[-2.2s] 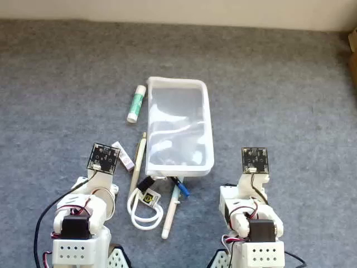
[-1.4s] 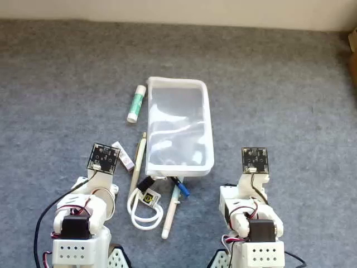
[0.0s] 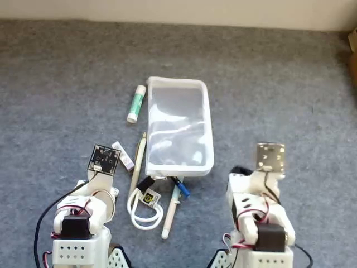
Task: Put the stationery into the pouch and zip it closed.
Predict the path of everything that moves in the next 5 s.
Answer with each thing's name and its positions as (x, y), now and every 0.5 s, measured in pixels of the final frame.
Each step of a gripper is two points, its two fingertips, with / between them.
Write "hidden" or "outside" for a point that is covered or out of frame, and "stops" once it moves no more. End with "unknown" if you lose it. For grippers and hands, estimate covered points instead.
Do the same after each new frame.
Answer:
clear zip pouch with white cord: (179, 127) (179, 127) (179, 127) (179, 127) (180, 125) (181, 122) (182, 121) (187, 126) stops
left gripper: (103, 189)/(108, 189) (91, 189)/(96, 189) stops
right gripper: (233, 169)/(239, 167) (225, 147)/(230, 147) (181, 175)/(194, 172) (158, 185)/(176, 180) (155, 182)/(170, 179) (156, 178)/(165, 176) (162, 176)/(167, 174) (179, 185)/(185, 182) (188, 183)/(193, 180) (192, 182)/(198, 179) (188, 183)/(199, 177)

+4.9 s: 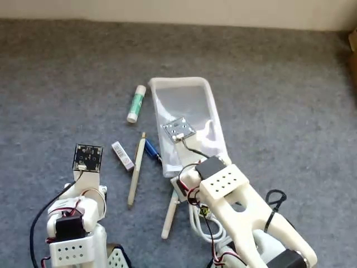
clear zip pouch with white cord: (189, 126) (188, 126) (187, 126) (187, 126) (187, 125) (186, 120) (185, 117) (185, 118) (182, 119) (178, 120) (174, 122)
blue and black marker: (167, 169) (166, 169) (162, 170) stops
left gripper: (89, 189)/(95, 189) (89, 189)/(95, 189) (89, 189)/(95, 189) (90, 188)/(97, 188) (94, 181)/(107, 182) (97, 167)/(128, 168) (104, 157)/(149, 159) (113, 156)/(159, 160) (116, 154)/(158, 159) (119, 152)/(150, 156) (123, 149)/(140, 151)
right gripper: (189, 182)/(198, 178) (186, 185)/(201, 177) (180, 187)/(194, 178) (180, 185)/(188, 180) (179, 180)/(184, 177) (174, 171)/(180, 167) (171, 163)/(177, 159) (171, 163)/(177, 159) (169, 165)/(174, 161) (175, 166)/(181, 163) (190, 166)/(195, 163)

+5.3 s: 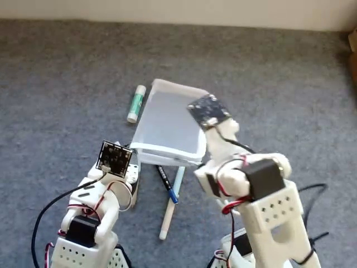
clear zip pouch with white cord: (172, 123) (172, 123) (172, 124) (173, 126) (173, 128) (173, 130) (174, 132) (175, 137) (173, 141) (172, 145) (173, 147)
right gripper: (199, 166)/(204, 163) (193, 174)/(198, 171) (188, 181)/(193, 178) (182, 180)/(190, 176) (174, 167)/(190, 159) (170, 174)/(196, 155) (164, 171)/(198, 148) (160, 164)/(196, 144) (161, 170)/(197, 150) (162, 175)/(197, 155) (160, 176)/(197, 155)

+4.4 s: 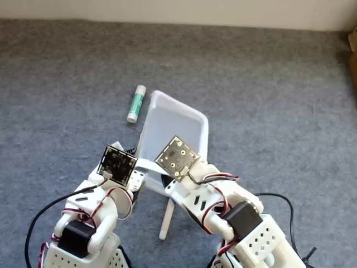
clear zip pouch with white cord: (172, 145) (173, 147) (174, 149) (167, 142) (160, 135) (152, 130) (143, 134) (138, 142) (137, 153) (144, 159) (127, 151)
left gripper: (132, 149)/(137, 151) (130, 151)/(136, 154) (128, 152)/(136, 156) (122, 148)/(129, 152) (115, 144)/(123, 147) (107, 140)/(114, 142) (93, 139)/(100, 140) (85, 141)/(92, 143) (82, 146)/(88, 148) (82, 147)/(89, 149) (67, 144)/(74, 146)
right gripper: (162, 175)/(197, 155) (161, 176)/(197, 155) (160, 176)/(197, 156) (171, 170)/(208, 148) (183, 164)/(219, 140) (190, 159)/(226, 134) (183, 159)/(220, 132) (175, 163)/(219, 131) (167, 173)/(220, 132) (165, 184)/(219, 134) (169, 182)/(220, 137)

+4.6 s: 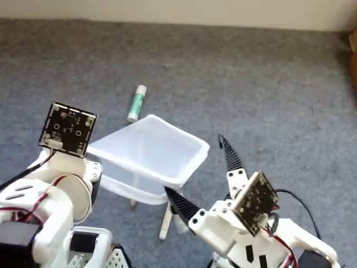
clear zip pouch with white cord: (145, 160) (123, 149) (100, 139) (78, 128) (78, 138) (77, 148) (76, 155) (76, 155) (77, 155) (81, 153) (82, 152)
pastel pink and blue pen: (172, 202) (173, 202) (173, 202) (173, 202) (173, 202) (173, 202) (174, 202) (180, 204) (190, 204) (180, 183) (160, 154)
left gripper: (83, 147)/(89, 150) (64, 143)/(70, 145) (45, 139)/(51, 140) (26, 135)/(32, 135) (27, 142)/(34, 142) (29, 149)/(35, 148) (30, 155)/(36, 154) (30, 155)/(36, 154) (31, 155)/(38, 153) (37, 154)/(43, 153) (39, 153)/(45, 153)
right gripper: (165, 186)/(219, 135) (171, 181)/(220, 138) (177, 175)/(221, 141) (183, 169)/(221, 143) (179, 173)/(214, 153) (176, 177)/(206, 162) (174, 180)/(199, 170) (180, 179)/(193, 175) (179, 175)/(186, 173) (173, 156)/(182, 153) (158, 128)/(172, 125)

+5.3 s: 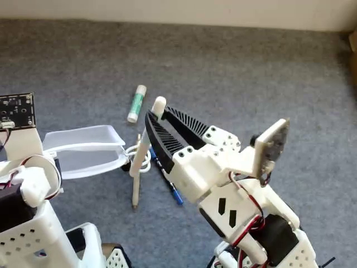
clear zip pouch with white cord: (83, 152) (82, 152) (82, 153) (82, 153) (88, 152) (94, 150) (89, 150) (77, 152) (68, 152) (67, 153) (61, 155)
pastel pink and blue pen: (147, 137) (134, 142) (121, 146) (108, 150) hidden hidden hidden hidden hidden hidden hidden
left gripper: (40, 153)/(46, 152) (40, 153)/(46, 153) (40, 153)/(46, 153) (40, 154)/(46, 153) (46, 150)/(52, 150) (52, 147)/(58, 147) (46, 148)/(52, 147) (32, 151)/(38, 150) (24, 154)/(30, 152) (23, 154)/(29, 153) (18, 156)/(24, 155)
right gripper: (149, 111)/(166, 107) (137, 120)/(154, 115) (125, 129)/(142, 124) (114, 138)/(130, 132) (118, 138)/(135, 127) (123, 138)/(141, 122) (137, 135)/(155, 119) (152, 132)/(171, 121) (146, 143)/(166, 135) (145, 153)/(163, 143) (146, 155)/(160, 146)

